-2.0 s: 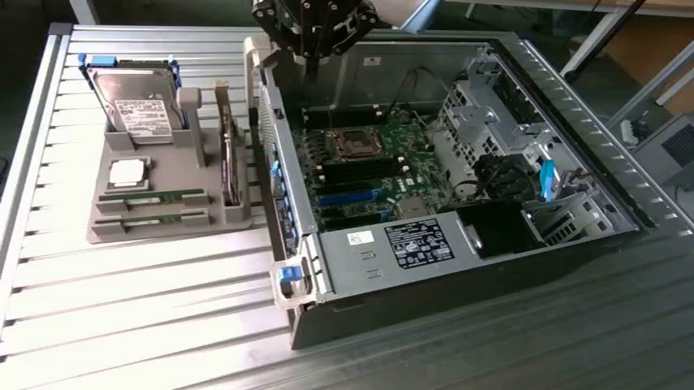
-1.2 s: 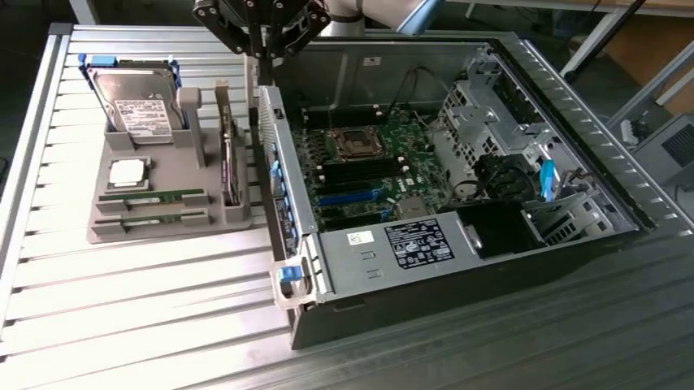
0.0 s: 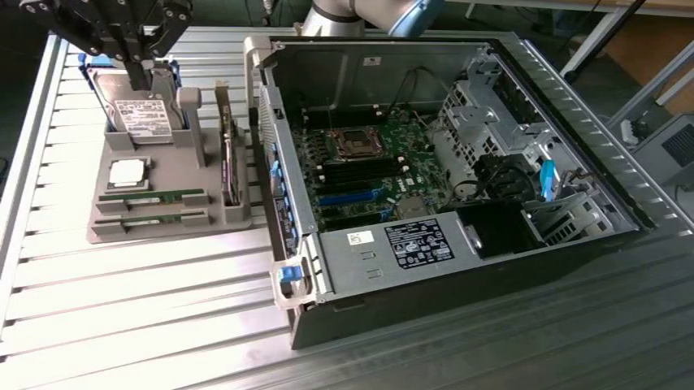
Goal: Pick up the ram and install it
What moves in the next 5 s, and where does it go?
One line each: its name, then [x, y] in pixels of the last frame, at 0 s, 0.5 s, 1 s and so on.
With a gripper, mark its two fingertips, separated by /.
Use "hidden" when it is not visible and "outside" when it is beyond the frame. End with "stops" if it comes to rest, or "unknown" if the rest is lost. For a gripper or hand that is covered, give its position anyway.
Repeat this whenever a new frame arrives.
gripper: [155, 83]/[155, 83] [145, 84]/[145, 84] [145, 96]/[145, 96] [144, 96]/[144, 96] [142, 96]/[142, 96] [141, 96]/[141, 96] [139, 97]/[139, 97] [137, 98]/[137, 98] stops

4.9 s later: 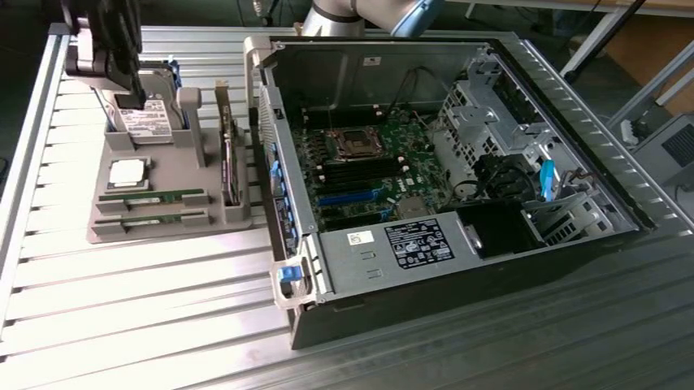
gripper: [133, 102]/[133, 102] [134, 97]/[132, 108] [136, 104]/[133, 122] [139, 120]/[136, 138] [144, 141]/[142, 158] [148, 160]/[146, 178] [152, 175]/[150, 192] [154, 184]/[152, 202] [154, 193]/[152, 210] [153, 202]/[152, 218] [154, 204]/[153, 220]

